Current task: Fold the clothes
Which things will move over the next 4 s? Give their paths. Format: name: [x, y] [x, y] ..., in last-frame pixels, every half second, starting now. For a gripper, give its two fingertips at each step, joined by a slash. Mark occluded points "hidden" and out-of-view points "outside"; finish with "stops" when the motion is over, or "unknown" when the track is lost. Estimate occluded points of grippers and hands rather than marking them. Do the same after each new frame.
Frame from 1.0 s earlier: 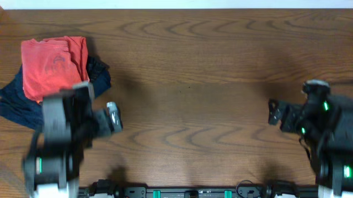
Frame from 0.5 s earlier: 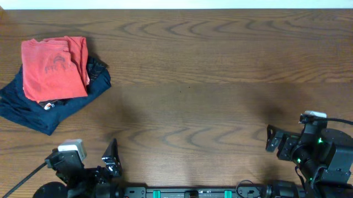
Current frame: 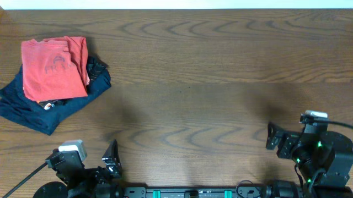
robot's left gripper: [82, 144]/[115, 141] [82, 144]/[116, 141] [82, 144]/[116, 141] [82, 144]/[116, 141] [86, 135]/[118, 132] [91, 113]/[120, 111] stops
robot's right gripper: [270, 123]/[302, 127] [253, 110]/[285, 104] [246, 114]/[276, 107] stops

